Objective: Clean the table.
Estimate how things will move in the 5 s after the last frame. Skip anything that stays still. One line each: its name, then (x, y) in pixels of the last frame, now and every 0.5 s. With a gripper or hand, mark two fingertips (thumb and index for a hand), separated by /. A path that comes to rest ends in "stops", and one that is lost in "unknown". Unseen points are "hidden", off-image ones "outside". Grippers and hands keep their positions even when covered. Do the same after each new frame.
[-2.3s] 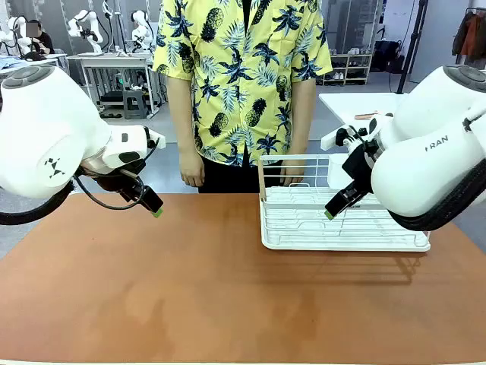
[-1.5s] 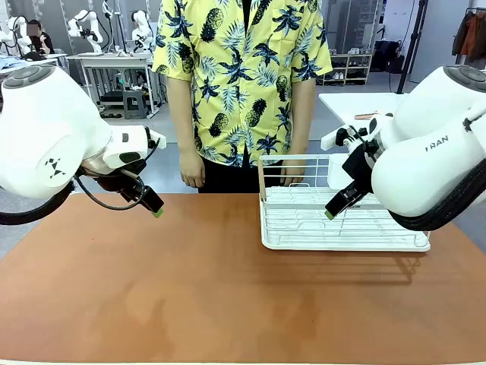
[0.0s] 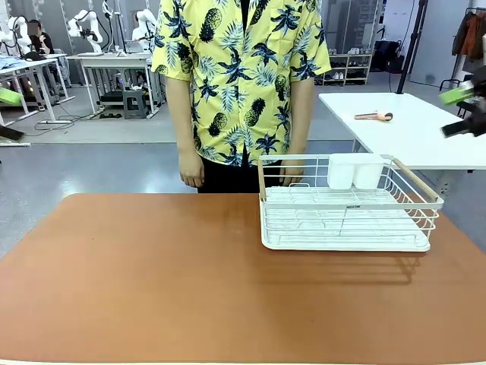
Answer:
pink-handled lint roller: (368, 116) (368, 116) (368, 116) (368, 116) (368, 116) (368, 116) (368, 116) (348, 108) (323, 98) (301, 98) (280, 104)
hand on the left: (203, 181)/(200, 187) (201, 180)/(198, 186) (199, 180)/(197, 186) (215, 183)/(212, 188) (236, 186)/(230, 192) (288, 166)/(280, 173) (296, 162)/(290, 170) (275, 153)/(271, 161) (249, 140)/(247, 150) (244, 125)/(244, 136) (251, 109)/(254, 120)
hand on the right: (281, 180)/(285, 186) (280, 180)/(284, 186) (278, 179)/(281, 186) (295, 160)/(300, 164) (317, 136)/(324, 138) (346, 113)/(356, 113) (354, 113)/(364, 117) (342, 103)/(350, 108) (325, 89)/(331, 94) (306, 88)/(308, 94) (284, 98)/(281, 105)
robot's left gripper: (7, 96)/(15, 132) outside outside stops
robot's right gripper: (448, 133)/(450, 100) outside outside stops

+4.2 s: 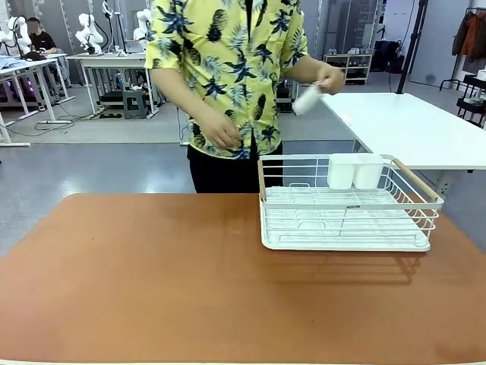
pink-handled lint roller: (313, 94) (293, 100) (272, 106) (306, 115) (339, 122) (351, 124) (351, 127) (349, 127) (353, 124) (352, 128) (356, 130)
hand on the left: (239, 135)/(238, 146) (246, 119)/(248, 130) (254, 102)/(258, 114) (234, 138)/(236, 149) (218, 169)/(217, 179) (219, 171)/(217, 181) (200, 169)/(198, 179) (191, 171)/(188, 180) (192, 173)/(191, 182) stops
hand on the right: (319, 83)/(323, 88) (297, 92)/(297, 99) (275, 102)/(270, 109) (309, 109)/(299, 120) (342, 113)/(331, 127) (354, 113)/(346, 128) (353, 116)/(346, 131) (352, 116)/(345, 132) (356, 114)/(349, 129) (355, 117)/(347, 133) (360, 119)/(351, 135)
robot's right gripper: outside outside outside outside outside outside outside (466, 124)/(468, 72) (405, 135)/(399, 87) (392, 150)/(383, 105) (389, 146)/(380, 103)

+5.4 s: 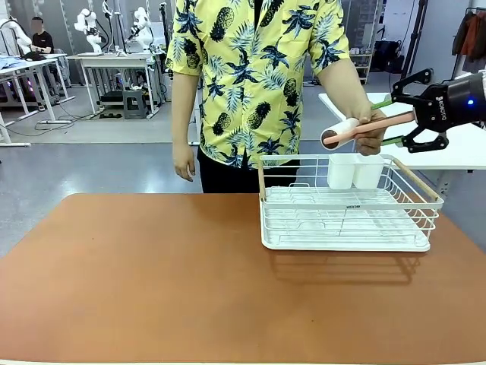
white wire dish rack: (347, 204) (347, 204) (347, 204) (347, 204) (347, 204) (347, 204) (347, 204) (341, 198) (324, 183) (308, 169) (292, 156)
hand on the left: (194, 172)/(192, 182) (194, 172)/(193, 181) (194, 172)/(193, 181) (194, 172)/(194, 181) (194, 173)/(194, 182) (200, 177)/(199, 186) (236, 177)/(234, 194) (255, 173)/(252, 194) (248, 164)/(243, 181) (240, 155)/(235, 169) (230, 145)/(225, 158)
hand on the right: (363, 120)/(355, 136) (363, 121)/(355, 137) (363, 121)/(355, 137) (363, 121)/(355, 138) (379, 112)/(368, 148) (387, 120)/(380, 147) (393, 146)/(395, 168) (390, 159)/(398, 178) (377, 152)/(384, 170) (363, 145)/(371, 162) (349, 138)/(357, 155)

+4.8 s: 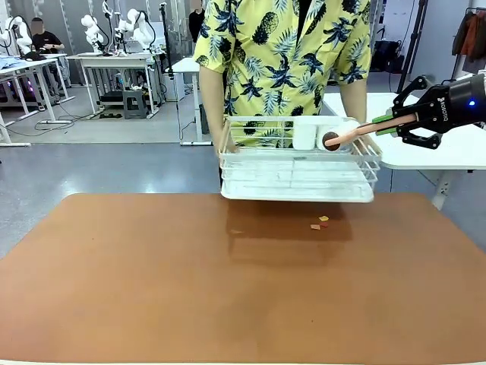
pink-handled lint roller: (361, 132) (365, 133) (368, 134) (372, 136) (376, 137) (377, 139) (387, 141) (389, 149) (383, 161) (376, 171) (366, 185)
white wire dish rack: (298, 160) (283, 151) (267, 143) (251, 135) (236, 127) (236, 124) (241, 125) stops
hand on the left: (235, 149)/(229, 162) (223, 138)/(218, 153) (210, 128)/(207, 145) (197, 117)/(196, 136) (184, 107)/(185, 127) (186, 103)/(186, 124) (191, 104)/(190, 125) (191, 105)/(190, 127) stops
hand on the right: (355, 141)/(363, 157) (341, 133)/(347, 153) (326, 126)/(332, 148) (311, 119)/(316, 143) (296, 112)/(301, 138) (296, 110)/(301, 137) (300, 111)/(306, 136) (300, 111)/(304, 135) (298, 110)/(301, 134) stops
robot's right gripper: (378, 132)/(376, 123) (378, 132)/(376, 123) (378, 132)/(376, 123) (391, 129)/(387, 120) (391, 129)/(387, 120) (397, 135)/(391, 127) (402, 135)/(396, 128) (406, 134)/(397, 133) (396, 147)/(388, 146) (394, 152)/(386, 151) (377, 178)/(370, 177)

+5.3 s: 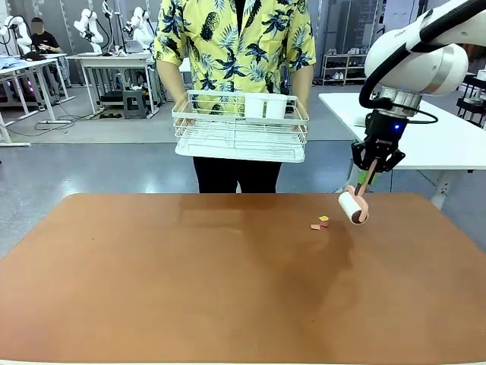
pink-handled lint roller: (358, 196) (355, 203) (353, 208) (315, 209) (292, 211) (290, 211) (293, 209) (346, 195) (411, 178) (443, 174) (453, 177)
yellow paper scrap: (323, 218) (323, 218) (323, 218) (305, 210) hidden hidden hidden hidden hidden hidden hidden
orange paper scrap: (315, 227) (315, 227) (315, 227) hidden (274, 217) (277, 215) (281, 213) (332, 203) (395, 191) (427, 187) (437, 190)
robot's right gripper: (370, 185)/(363, 183) (368, 191)/(361, 189) (366, 197)/(359, 196) (341, 200)/(335, 197) (299, 204)/(293, 200) (303, 204)/(297, 200) (305, 203)/(299, 199) (320, 183)/(314, 179) (394, 163)/(385, 160) (478, 169)/(468, 168) (475, 164)/(465, 163)

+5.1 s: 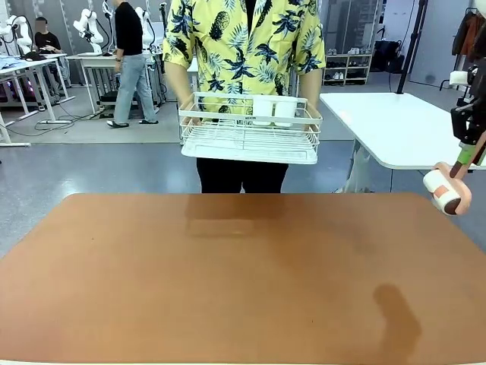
white wire dish rack: (250, 129) (254, 129) (257, 129) (250, 146) (241, 167) (241, 184) (249, 199) (253, 208) stops
orange paper scrap: (440, 191) (440, 191) (440, 191) (440, 191) (440, 191) (440, 191) (440, 191) (440, 191) (440, 191) (438, 190) (431, 187)
hand on the left: (197, 106)/(196, 128) (203, 106)/(201, 128) (205, 107)/(203, 130) (194, 125)/(189, 148) (180, 148)/(171, 170) (172, 166)/(163, 185) (170, 180)/(162, 194) (179, 182)/(174, 190) (214, 168)/(213, 178) (217, 169)/(214, 179) (205, 169)/(204, 179)
hand on the right: (307, 111)/(308, 133) (312, 112)/(312, 134) (315, 113)/(312, 135) (310, 129)/(312, 150) (303, 148)/(311, 170) (313, 162)/(318, 181) (334, 172)/(330, 187) (336, 172)/(331, 184) (312, 161)/(315, 171) (306, 165)/(308, 176) (306, 166)/(308, 176)
robot's right gripper: (475, 164)/(465, 163) (475, 164)/(465, 163) (475, 164)/(465, 163) (475, 164)/(465, 163) (475, 164)/(465, 163) (475, 164)/(465, 163) (475, 164)/(465, 163) (475, 164)/(465, 163) (475, 164)/(465, 163) (475, 164)/(465, 163) (455, 158)/(445, 155)

